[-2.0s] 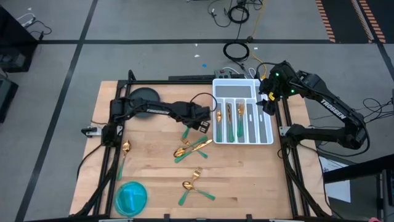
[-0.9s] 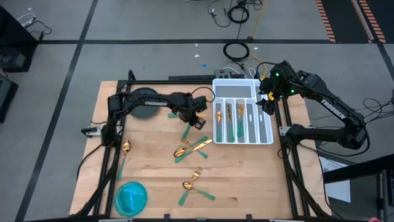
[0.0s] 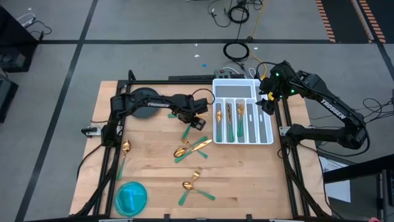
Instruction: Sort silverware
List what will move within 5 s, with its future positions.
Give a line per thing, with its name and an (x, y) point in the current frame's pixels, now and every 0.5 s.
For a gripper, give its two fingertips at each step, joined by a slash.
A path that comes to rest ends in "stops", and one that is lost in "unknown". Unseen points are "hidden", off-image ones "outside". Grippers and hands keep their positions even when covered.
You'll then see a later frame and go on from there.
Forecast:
robot's left gripper: (188, 121)/(194, 124) (187, 127)/(192, 130) (189, 128)/(190, 128) (190, 127)/(190, 127) (192, 122)/(193, 122) (193, 120)/(198, 123) (189, 123)/(195, 128) (186, 128)/(192, 132) (187, 133)/(187, 133) (188, 130)/(189, 130) (187, 126)/(187, 127)

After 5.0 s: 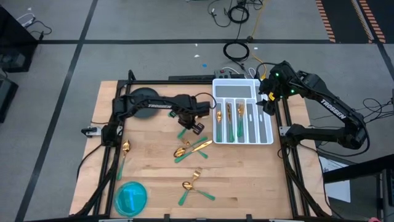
green-handled gold knife: (192, 123) (199, 123) (199, 123) (199, 123) (199, 123) (199, 123) (199, 123) (199, 123) (199, 123) (198, 121) (212, 114)
green-handled gold fork: (194, 148) (187, 140) stops
robot's left gripper: (187, 126)/(187, 127) (196, 119)/(196, 119) (184, 98)/(184, 98) (153, 90)/(153, 90) (134, 93)/(135, 94) stops
robot's right gripper: (256, 104)/(258, 94) (256, 103)/(258, 93) (234, 102)/(237, 95) (197, 119)/(203, 114) (198, 120)/(205, 113) (198, 125)/(206, 120) (196, 129)/(204, 124) (201, 131)/(202, 130) (200, 128)/(200, 128) (198, 122)/(198, 122) (208, 116)/(208, 116)

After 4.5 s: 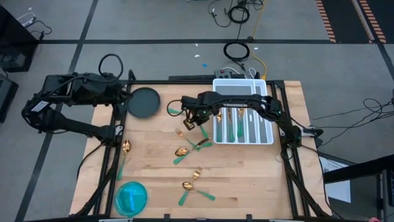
green-handled gold knife: (198, 121) (212, 114) (226, 107) (229, 111) (230, 118) (230, 119) stops
robot's right gripper: (198, 122)/(198, 122) (208, 116)/(208, 116) (228, 107)/(228, 107) (231, 116)/(231, 116) (230, 121)/(230, 121) (231, 123)/(231, 123) (228, 125)/(228, 125) (227, 126)/(230, 125) (225, 116)/(230, 115) (211, 138)/(214, 133) (198, 175)/(199, 170)

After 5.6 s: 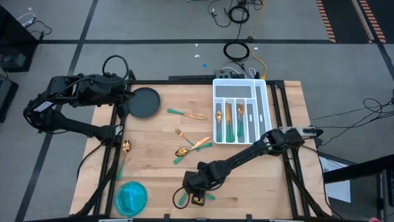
green-handled gold spoon: (198, 191) (198, 191) (198, 191) (197, 193) (196, 193) (196, 193) (197, 191) (197, 192) (196, 175) (193, 144) (225, 118)
robot's left gripper: (135, 94)/(135, 95) (135, 94)/(135, 95) (134, 94)/(135, 95) (134, 94)/(135, 95) (135, 94)/(135, 95) (135, 94)/(135, 95) (135, 94)/(135, 95) (135, 94)/(135, 95) (137, 94)/(137, 95) (138, 93)/(139, 94) (144, 91)/(144, 92)
robot's right gripper: (194, 191)/(196, 185) (190, 189)/(192, 183) (189, 191)/(191, 185) (190, 193)/(192, 187) (193, 197)/(195, 191) (192, 193)/(194, 188) (196, 191)/(196, 191) (195, 192)/(195, 192) (193, 175)/(193, 175) (190, 144)/(190, 144) (224, 113)/(224, 113)

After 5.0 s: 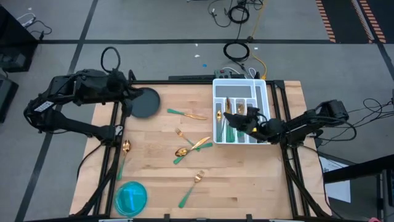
green-handled gold spoon: (225, 118) (224, 117) (224, 119) (222, 119) (220, 121) (218, 122) (215, 124) (212, 125) stops
robot's left gripper: (144, 91)/(144, 92) (190, 104)/(189, 105) (212, 104)/(211, 106) (214, 98)/(209, 103) (214, 98)/(209, 104) (214, 100)/(209, 106) (215, 105)/(210, 112) (216, 104)/(211, 110) (214, 106)/(213, 108) stops
robot's right gripper: (224, 113)/(224, 113) (226, 110)/(226, 110) (226, 116)/(226, 116) (221, 116)/(221, 116) (220, 117)/(220, 117) (216, 118)/(216, 118) (213, 121)/(213, 121) (210, 122)/(210, 122) (210, 122)/(210, 122) (208, 121)/(208, 121) (209, 121)/(206, 121)

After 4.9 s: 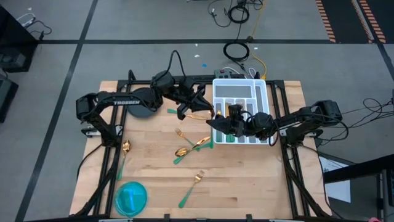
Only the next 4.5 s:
green-handled gold spoon: (212, 125) (208, 123) (204, 120) (200, 124) (197, 127) (198, 124) (203, 123) (210, 121) (218, 116) (220, 115)
robot's left gripper: (213, 109)/(213, 109) (213, 104)/(212, 104) (205, 100)/(205, 100) (200, 103)/(200, 103) (198, 106)/(198, 106) (198, 104)/(198, 104) (202, 102)/(202, 102) (211, 102)/(211, 102) (221, 97)/(221, 97) (221, 99)/(221, 99)
robot's right gripper: (208, 121)/(207, 120) (211, 124)/(206, 122) (213, 125)/(211, 124) (227, 126)/(228, 124) (231, 132)/(234, 130) stops

